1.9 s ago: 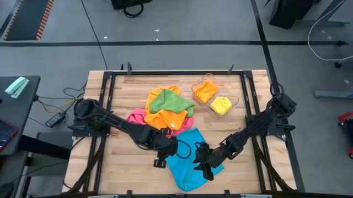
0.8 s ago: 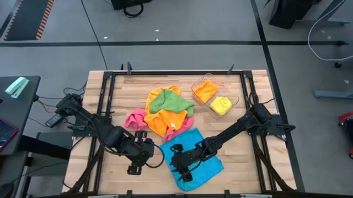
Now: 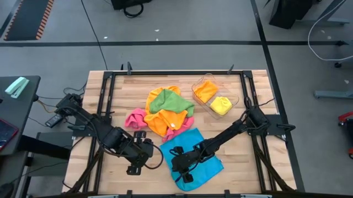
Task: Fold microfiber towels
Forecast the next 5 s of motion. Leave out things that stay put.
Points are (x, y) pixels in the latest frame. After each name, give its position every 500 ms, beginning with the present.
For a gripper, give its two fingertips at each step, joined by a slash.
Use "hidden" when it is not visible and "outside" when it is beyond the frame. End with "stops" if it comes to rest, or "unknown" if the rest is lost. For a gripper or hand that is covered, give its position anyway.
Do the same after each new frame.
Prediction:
blue microfiber towel: (191, 160) (191, 160) (191, 160) (192, 159) (193, 159) (194, 158) (196, 158) (199, 156) stops
robot's left gripper: (147, 156)/(147, 157) (148, 155)/(148, 156) (155, 154)/(155, 154) (167, 158)/(166, 159) (178, 159)/(178, 161) stops
robot's right gripper: (173, 172)/(173, 170) (177, 171)/(176, 170) (189, 174)/(189, 174) (200, 172)/(200, 172) (203, 172)/(203, 172) (209, 177)/(209, 177) (213, 173)/(213, 172) (217, 172)/(215, 167) (216, 178)/(214, 173) (214, 179)/(213, 174) (223, 172)/(222, 167)

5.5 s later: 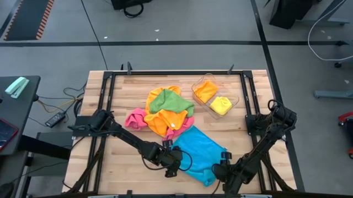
robot's right gripper: (219, 176)/(219, 168) (217, 176)/(217, 172) (221, 168)/(221, 167) (221, 165)/(220, 164) (226, 166)/(224, 160) (217, 179)/(218, 172) (211, 187)/(213, 181) (209, 185)/(213, 180) (212, 188)/(217, 184) (209, 181)/(212, 178) (213, 183)/(214, 182)

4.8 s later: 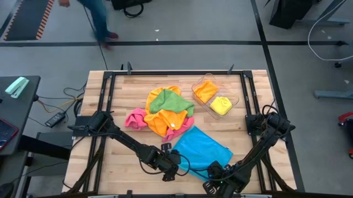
blue microfiber towel: (201, 155) (202, 156) (204, 158) (204, 158) (204, 158) (204, 158) (202, 159) (195, 159) (188, 160) stops
robot's left gripper: (176, 162)/(176, 163) (173, 161)/(173, 163) (172, 166)/(172, 168) (183, 168)/(183, 169) (190, 145)/(190, 151) (188, 144)/(188, 148) (185, 147)/(184, 150) (170, 156)/(170, 157) (172, 152)/(172, 153) (181, 160)/(181, 161) (169, 154)/(169, 159)
robot's right gripper: (211, 180)/(211, 180) (218, 185)/(218, 185) (228, 187)/(228, 184) (230, 186)/(231, 179) (224, 179)/(226, 172) (224, 179)/(225, 172) (225, 179)/(226, 172) (223, 176)/(224, 169) (210, 175)/(209, 168) (210, 177)/(210, 171) (213, 177)/(212, 171)

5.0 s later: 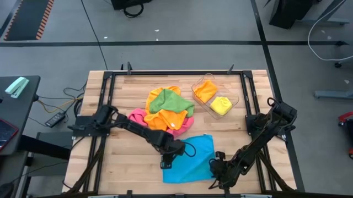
robot's left gripper: (169, 154)/(169, 159) (168, 159)/(168, 162) (167, 165)/(167, 165) (165, 166)/(165, 167) (158, 168)/(158, 169) (159, 165)/(159, 165) (163, 160)/(163, 163) (166, 158)/(166, 162) (168, 159)/(168, 161) (170, 158)/(171, 160) (173, 155)/(173, 158)
robot's right gripper: (213, 177)/(212, 171) (213, 177)/(213, 171) (213, 176)/(213, 170) (213, 176)/(213, 170) (213, 176)/(213, 170) (213, 176)/(213, 170) (215, 168)/(215, 161) (205, 155)/(207, 149) (205, 158)/(205, 152) (205, 160)/(205, 156) (207, 156)/(207, 155)

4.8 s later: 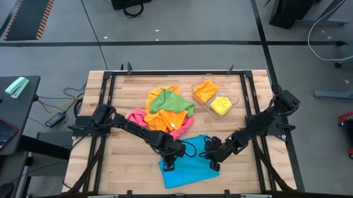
blue microfiber towel: (188, 161) (191, 160) (194, 159) (196, 158) (196, 158) (196, 158) (195, 157) (195, 157) (195, 156) (194, 154) (194, 152)
robot's left gripper: (171, 158)/(172, 160) (174, 153)/(174, 155) (174, 153)/(174, 156) (173, 153)/(173, 156) (173, 153)/(173, 155) (177, 167)/(177, 170) (177, 172)/(176, 178) (176, 172)/(176, 180) (181, 170)/(182, 179) (183, 170)/(184, 178) (183, 168)/(185, 176)
robot's right gripper: (205, 158)/(205, 157) (210, 153)/(210, 152) (213, 150)/(214, 148) (216, 148)/(218, 142) (217, 146)/(218, 140) (221, 166)/(219, 160) (220, 176)/(218, 169) (217, 173)/(215, 169) (212, 166)/(212, 166) (210, 156)/(210, 156) (209, 155)/(209, 155)

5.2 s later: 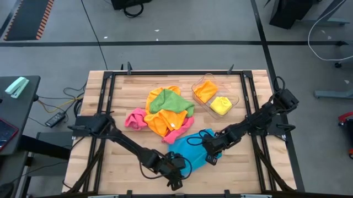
blue microfiber towel: (194, 151) (194, 152) (194, 153) (194, 153) (194, 153) (193, 152) (193, 151) (197, 159) (200, 166) stops
robot's left gripper: (181, 169)/(184, 177) (177, 174)/(178, 177) (176, 176)/(176, 176) (177, 172)/(177, 172) (175, 172)/(175, 173) (174, 171)/(174, 172) (174, 172)/(174, 172) (176, 178)/(176, 178) (178, 183)/(178, 183) (178, 168)/(178, 168) (178, 160)/(178, 161)
robot's right gripper: (209, 154)/(209, 154) (209, 154)/(209, 154) (212, 160)/(211, 156) (208, 165)/(207, 160) (205, 170)/(204, 163) (210, 164)/(209, 157) (218, 162)/(217, 156) (219, 165)/(219, 165) (224, 171)/(224, 170) (221, 159)/(221, 159) (222, 157)/(222, 156)

